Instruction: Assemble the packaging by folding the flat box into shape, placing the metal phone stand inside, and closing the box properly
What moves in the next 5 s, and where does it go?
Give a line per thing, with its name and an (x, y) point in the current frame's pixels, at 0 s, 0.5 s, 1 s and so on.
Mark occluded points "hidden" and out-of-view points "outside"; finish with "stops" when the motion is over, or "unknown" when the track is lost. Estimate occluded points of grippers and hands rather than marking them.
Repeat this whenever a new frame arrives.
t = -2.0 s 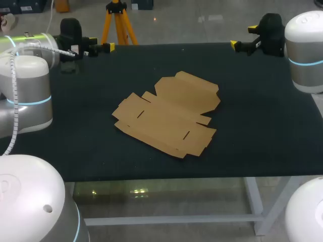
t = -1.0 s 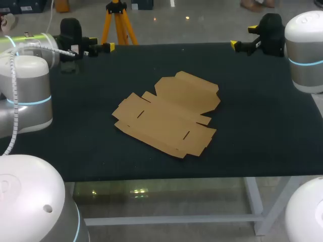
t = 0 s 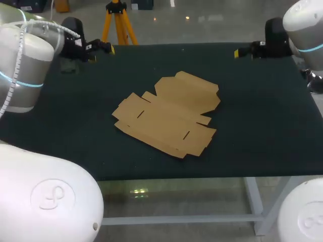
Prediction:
robot's left gripper: (101, 54) (101, 54) (101, 60) (101, 72) (103, 77) (105, 78) (109, 85) (115, 95) (118, 99) (122, 102) (122, 99)
robot's right gripper: (247, 55) (248, 57) (247, 65) (248, 77) (246, 83) (243, 87) (244, 94) (243, 100) (243, 107) stops

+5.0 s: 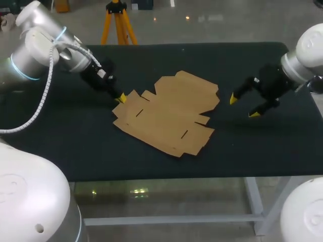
flat brown cardboard box: (167, 114) (162, 104) (162, 103) (162, 103) (162, 103) (162, 103) (163, 103) (163, 102) (162, 104) (164, 109) (165, 111)
robot's left gripper: (122, 99) (114, 96) (111, 100) (111, 97) (116, 95) (117, 97) (118, 98) (116, 103) (115, 106) (117, 111) (116, 111)

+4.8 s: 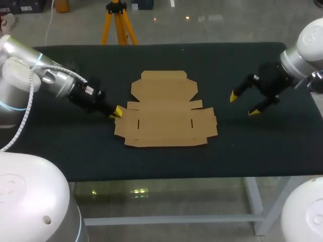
robot's left gripper: (117, 114) (115, 111) (119, 114) (119, 116) (114, 106) (105, 86) (106, 86) (109, 91) (110, 90) (115, 96) (117, 100)
robot's right gripper: (243, 106) (243, 106) (243, 106) (243, 106) (242, 102) (242, 93) (233, 87) (226, 90) (227, 91) (223, 95) (217, 96)

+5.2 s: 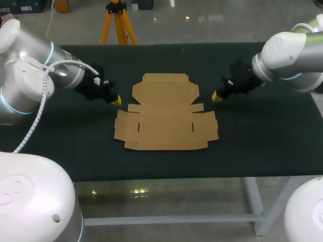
robot's left gripper: (117, 101) (117, 103) (119, 105) (120, 106) (123, 107) (126, 107) (127, 106) (129, 107) (132, 106) (136, 106) (138, 105)
robot's right gripper: (216, 98) (213, 103) (211, 105) (209, 107) (208, 107) (206, 107) (204, 106) (202, 106) (200, 106) (197, 105) (195, 105)

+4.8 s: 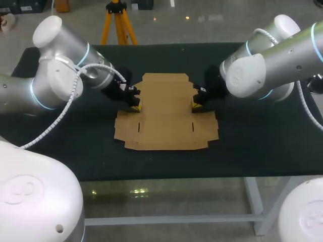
robot's left gripper: (138, 106) (142, 105) (145, 106) (146, 108) (146, 108) (139, 102) (132, 103) (128, 107) (120, 121) (111, 134) (109, 143)
robot's right gripper: (196, 105) (194, 105) (192, 105) (190, 109) (190, 108) (198, 104) (207, 102) (218, 108) (225, 120) (224, 131) (223, 141)

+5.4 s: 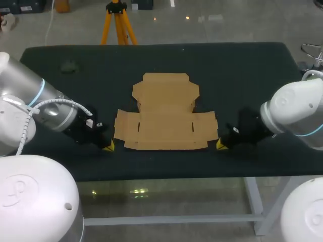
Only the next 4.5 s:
robot's left gripper: (110, 147) (111, 146) (111, 146) (113, 144) (117, 146) (122, 146) (127, 146) (129, 140) (134, 142) (140, 142)
robot's right gripper: (221, 147) (215, 146) (211, 144) (210, 143) (210, 143) (208, 142) (207, 141) (205, 139) (202, 137) (198, 138)

